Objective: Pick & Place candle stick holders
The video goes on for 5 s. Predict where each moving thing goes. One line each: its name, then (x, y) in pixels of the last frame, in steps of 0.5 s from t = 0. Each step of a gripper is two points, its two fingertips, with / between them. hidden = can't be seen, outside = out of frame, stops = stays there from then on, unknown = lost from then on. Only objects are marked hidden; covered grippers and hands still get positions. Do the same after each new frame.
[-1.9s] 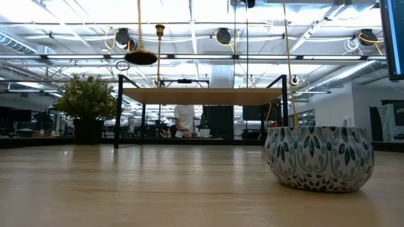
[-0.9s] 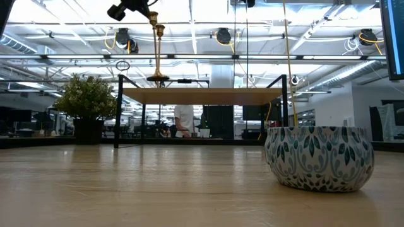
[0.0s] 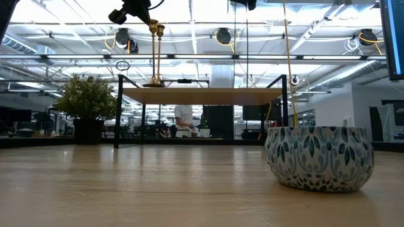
tall brass candlestick holder: (153, 54) (153, 54) (155, 53) (157, 52) (156, 51) (148, 55) (147, 56) stops
robot's left gripper: (150, 25)/(150, 25) (150, 26)/(150, 26) (151, 24)/(151, 24) (152, 22)/(152, 22) (152, 22)/(152, 22) (146, 27)/(146, 27) (142, 27)/(142, 27) (141, 28)/(141, 28) (143, 27)/(143, 27) (145, 32)/(145, 32) (145, 33)/(147, 32)

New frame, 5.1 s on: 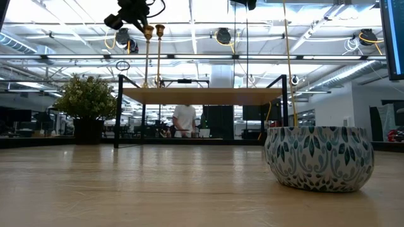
robot's left gripper: (144, 34)/(147, 32) (141, 36)/(148, 31) (139, 30)/(148, 22) outside outside outside outside outside outside outside outside

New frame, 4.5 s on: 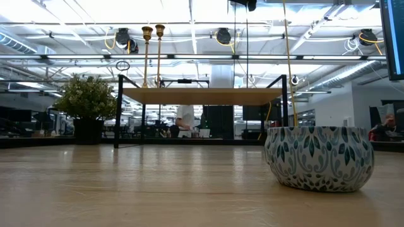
shorter brass candlestick holder: hidden hidden hidden hidden hidden hidden hidden hidden (76, 26) (177, 25) (194, 30)
robot's left gripper: outside outside outside outside outside outside outside outside outside outside (170, 4)/(170, 4)
robot's right gripper: outside outside outside outside outside outside outside outside outside/(221, 7) (227, 20)/(230, 28) (234, 24)/(237, 31)

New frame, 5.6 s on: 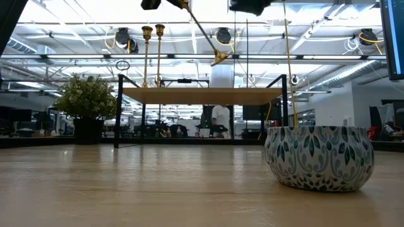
shorter brass candlestick holder: (203, 32) (207, 26) (206, 26) (207, 24) (210, 23) (210, 23) (208, 23) (208, 23) (208, 24) (207, 26) (207, 30)
robot's left gripper: (180, 7)/(181, 7) (183, 3)/(184, 2) (182, 1)/(183, 0) outside outside outside outside outside outside (183, 1)/outside outside
robot's right gripper: (229, 1)/(229, 11) outside/(213, 3) outside outside outside outside outside outside outside outside (184, 2)/(186, 3)

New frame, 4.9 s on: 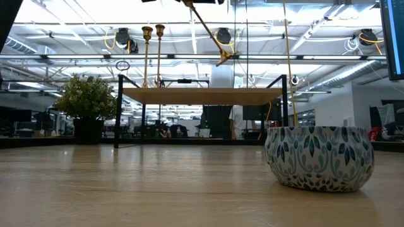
shorter brass candlestick holder: (207, 29) (197, 27) (183, 29) (178, 47) (177, 54) (174, 59) stops
robot's left gripper: (178, 1)/outside outside outside outside stops
robot's right gripper: (184, 1)/(185, 3) outside outside (173, 13)/(175, 17) (177, 22)/(180, 25) (174, 30)/(177, 34) (172, 35)/(175, 38) (171, 35)/(174, 39) (169, 36)/(174, 41) (168, 37)/(173, 43) (167, 38)/(174, 46)

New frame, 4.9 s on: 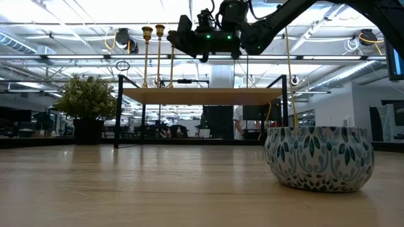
robot's right gripper: (167, 37)/(174, 45) (165, 41)/(174, 50) (165, 42)/(175, 52) (165, 42)/(175, 51) (177, 46)/(186, 53) (239, 49)/(245, 53) (301, 45)/(312, 52) (310, 49)/(322, 54) (320, 87)/(333, 86) (312, 107)/(322, 105) (306, 107)/(316, 105)

